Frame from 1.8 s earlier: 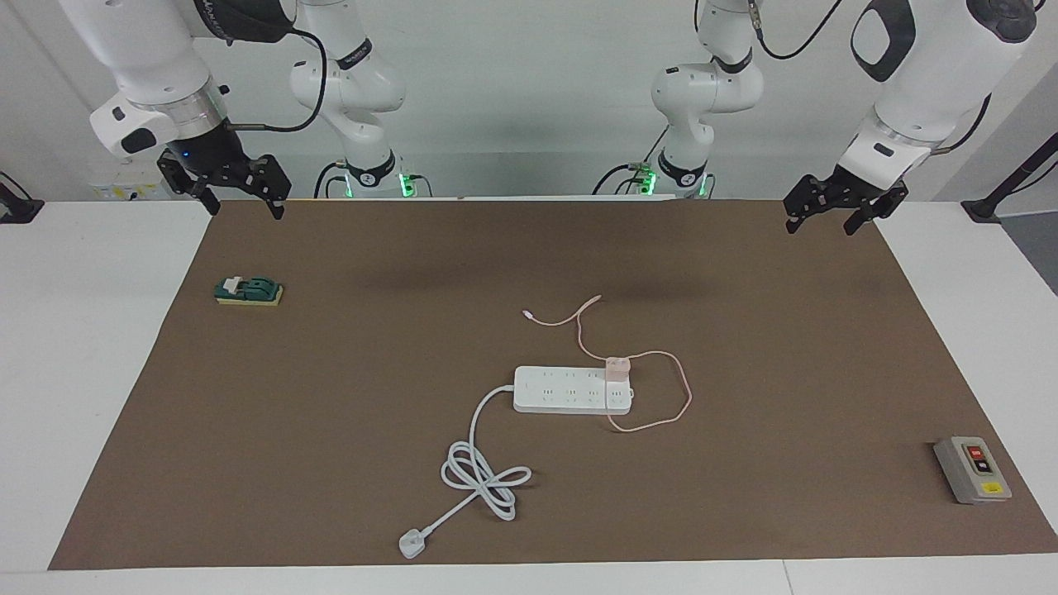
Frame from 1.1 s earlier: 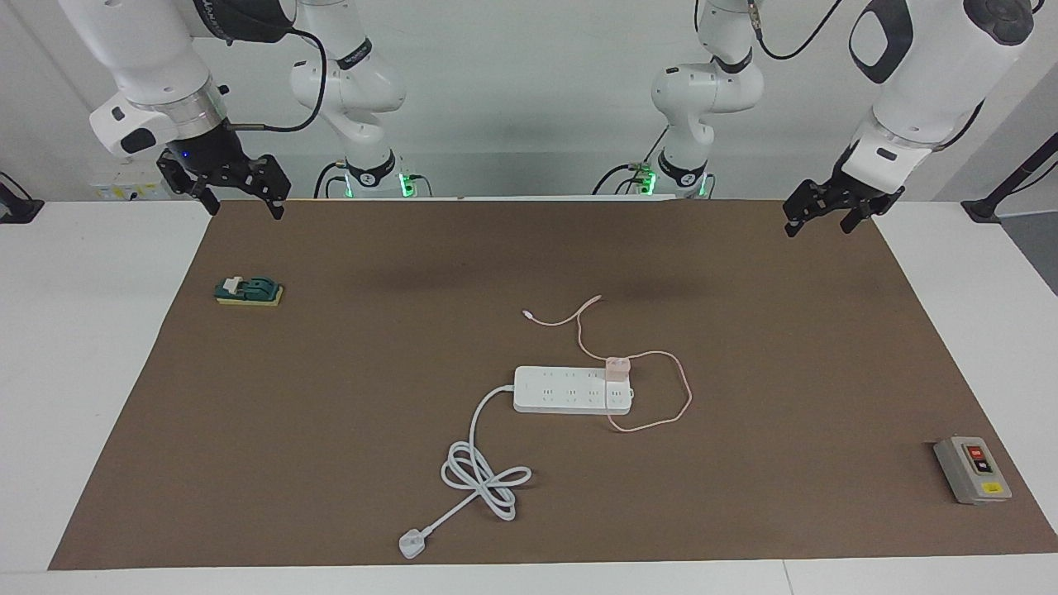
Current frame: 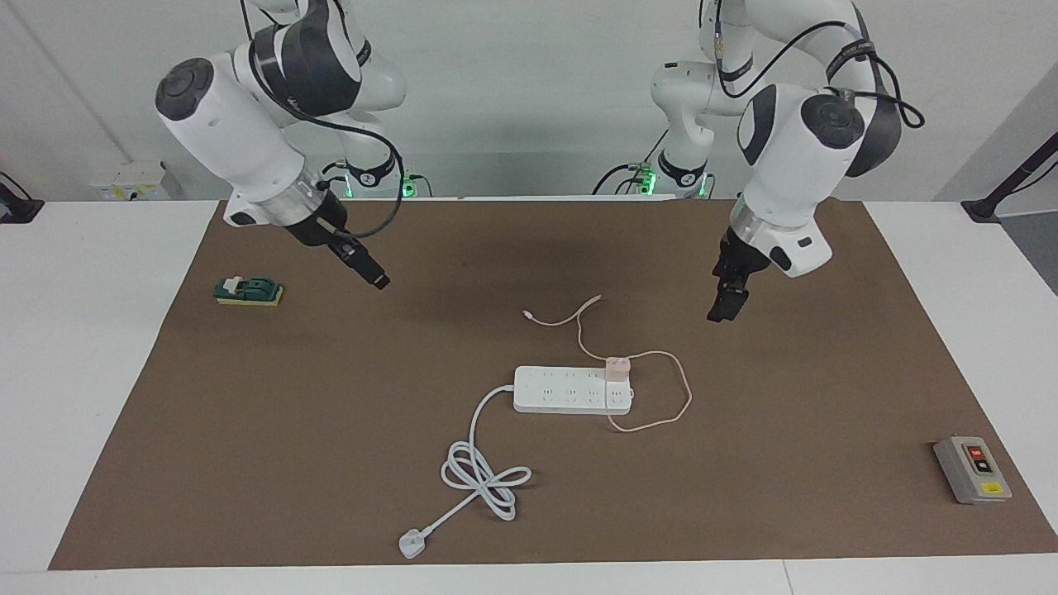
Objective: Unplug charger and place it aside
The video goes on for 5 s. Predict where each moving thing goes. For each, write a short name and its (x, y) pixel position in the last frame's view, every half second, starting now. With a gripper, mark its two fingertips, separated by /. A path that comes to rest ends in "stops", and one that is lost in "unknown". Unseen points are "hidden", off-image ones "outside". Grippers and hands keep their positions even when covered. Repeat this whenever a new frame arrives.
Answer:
robot's left gripper: (714, 320)/(717, 279) (656, 355)/(651, 313) (636, 393)/(626, 349) (629, 390)/(617, 346) (622, 385)/(610, 342) (622, 385)/(611, 345) (621, 391)/(612, 351) (622, 389)/(614, 352) (620, 380)/(618, 366) stops
robot's right gripper: (360, 257)/(386, 286) (450, 293)/(456, 334) (494, 331)/(496, 377) (512, 354)/(515, 400) (544, 369)/(549, 414) stops

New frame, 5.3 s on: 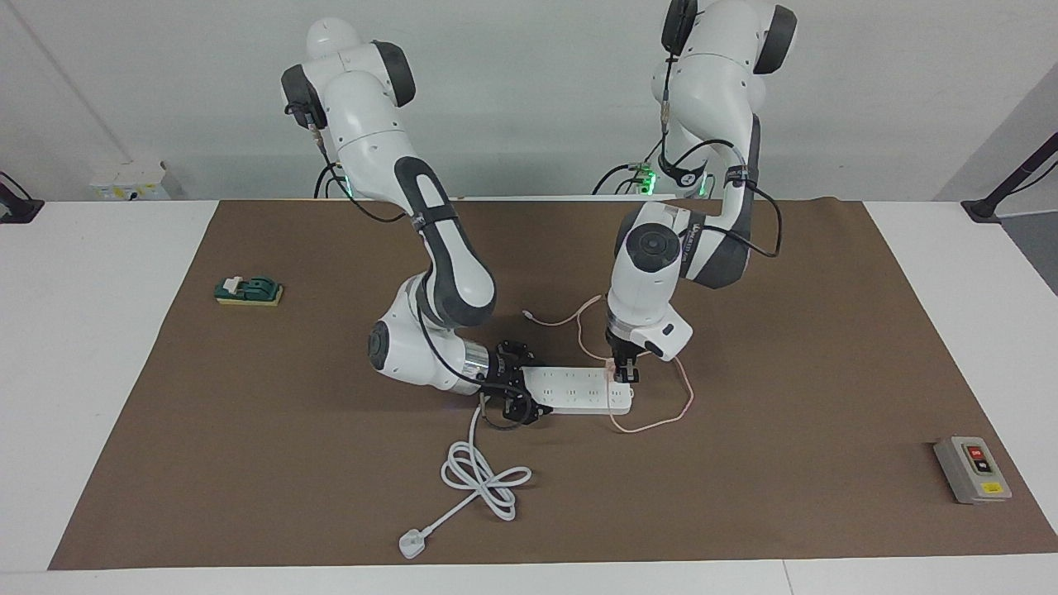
pink charger with cable: (617, 369) (622, 359) (639, 330) (670, 313) (725, 289) (771, 277) (781, 284) (776, 297) (770, 299) stops
robot's left gripper: (620, 379)/(618, 365) (620, 378)/(619, 364) (643, 341)/(642, 326) (669, 327)/(674, 313) (721, 295)/(734, 286) (768, 275)/(784, 273) (776, 284)/(790, 285) (772, 301)/(785, 302) (766, 302)/(792, 306) (775, 294)/(810, 300) (808, 277)/(847, 277)
robot's right gripper: (541, 369)/(548, 409) (541, 369)/(548, 409) (541, 369)/(548, 409) (541, 369)/(548, 409) (545, 366)/(552, 408) (531, 350)/(537, 394) (462, 322)/(469, 367) (408, 287)/(429, 322) (307, 291)/(349, 307) (225, 274)/(285, 274) (202, 231)/(263, 229)

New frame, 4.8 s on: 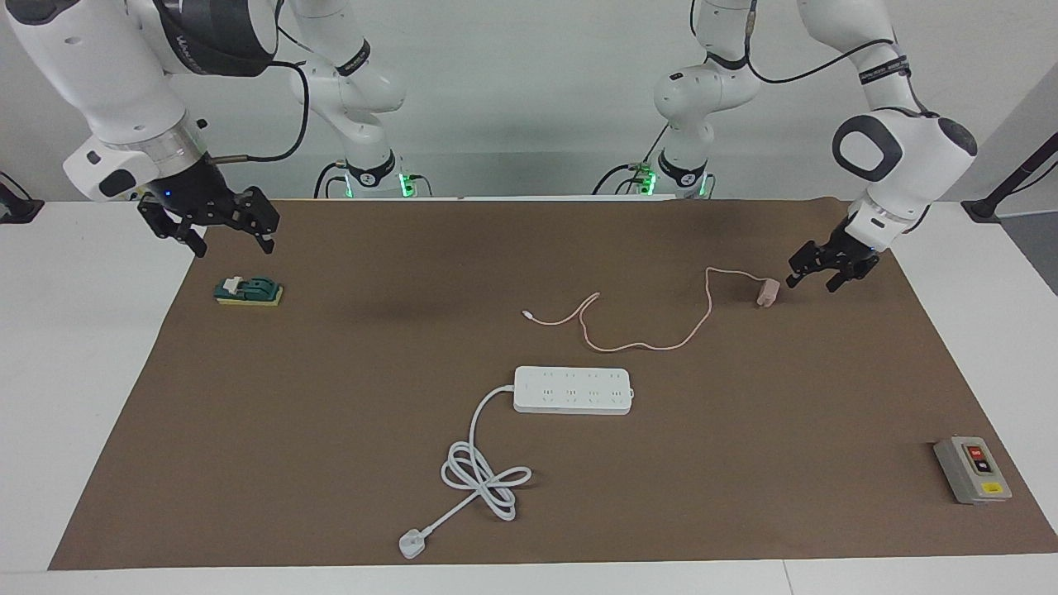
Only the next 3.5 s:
robot's left gripper: (794, 284)/(831, 288) (813, 269)/(853, 267) (821, 235)/(866, 232) (797, 250)/(848, 250) stops
robot's right gripper: (204, 249)/(266, 247) (208, 218)/(268, 216) stops

